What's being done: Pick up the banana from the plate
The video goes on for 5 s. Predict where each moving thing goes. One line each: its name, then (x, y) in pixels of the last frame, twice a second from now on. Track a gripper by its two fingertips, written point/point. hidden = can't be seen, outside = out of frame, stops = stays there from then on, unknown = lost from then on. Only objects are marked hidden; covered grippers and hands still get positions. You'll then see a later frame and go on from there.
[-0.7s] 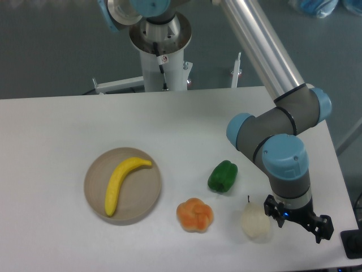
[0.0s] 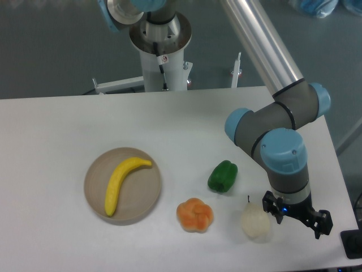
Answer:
yellow banana: (120, 180) (120, 180) (120, 180) (120, 180) (120, 180) (120, 180) (120, 180) (120, 180) (118, 180) (116, 179) (144, 177)
gripper: (320, 236)/(284, 222) (315, 231)/(279, 218) (311, 221)/(275, 208) (286, 184)/(251, 171) (209, 177)/(175, 168) (156, 175)/(125, 166) (128, 177)/(101, 166) (125, 179)/(99, 168) (125, 180)/(100, 170) (117, 178)/(108, 174) (127, 178)/(119, 174)

